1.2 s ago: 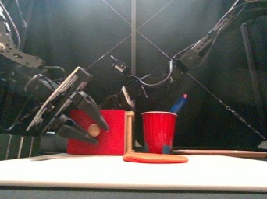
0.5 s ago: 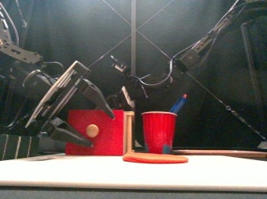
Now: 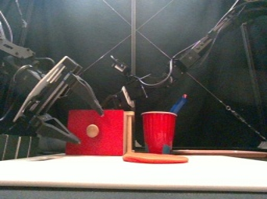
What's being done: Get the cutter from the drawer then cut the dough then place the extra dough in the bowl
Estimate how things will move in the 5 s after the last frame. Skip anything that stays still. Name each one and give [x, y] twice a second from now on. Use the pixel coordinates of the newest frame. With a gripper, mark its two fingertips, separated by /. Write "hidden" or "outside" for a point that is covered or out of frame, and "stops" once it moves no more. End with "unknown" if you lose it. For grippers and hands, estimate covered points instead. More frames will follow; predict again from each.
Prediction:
round metal cutter with handle: hidden hidden hidden hidden hidden hidden hidden hidden hidden [122, 99] [169, 95]
robot's left gripper: [76, 131]/[97, 104] [60, 114]/[78, 85] [75, 56]/[68, 20] [82, 55]/[70, 32] [79, 59]/[66, 38] [78, 60]/[65, 39] [78, 60]/[65, 39] [77, 61]/[64, 40] [75, 66]/[64, 46] [77, 68]/[67, 49] [84, 71]/[81, 54]
robot's right gripper: [97, 112]/[97, 112] [96, 112]/[96, 112] [94, 99]/[94, 99] [102, 92]/[102, 92] [101, 95]/[104, 98] [101, 102]/[105, 106] [100, 109]/[105, 113] [102, 115]/[106, 117] [103, 113]/[104, 114] [114, 64]/[115, 65] [189, 84]/[186, 85]

